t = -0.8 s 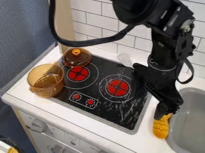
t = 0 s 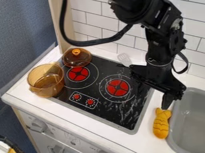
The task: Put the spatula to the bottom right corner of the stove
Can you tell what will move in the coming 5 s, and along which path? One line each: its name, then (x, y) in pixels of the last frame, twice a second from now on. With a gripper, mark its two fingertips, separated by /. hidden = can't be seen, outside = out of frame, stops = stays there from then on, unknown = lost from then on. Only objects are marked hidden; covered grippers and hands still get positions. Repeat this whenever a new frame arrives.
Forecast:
spatula with blue handle: (137, 67) (137, 67) (137, 67) (137, 67) (137, 67) (138, 66) (138, 61) (148, 59) (144, 73) (134, 91) (132, 100)
black robot gripper: (135, 89)/(164, 109) (136, 84)/(165, 89) (143, 76)/(168, 74) (143, 77)/(164, 76) (143, 78)/(159, 77) (144, 79)/(157, 77) (143, 76)/(154, 74) (144, 76)/(157, 77) (134, 91)/(148, 94) (122, 108)/(134, 114) (116, 117)/(128, 122)

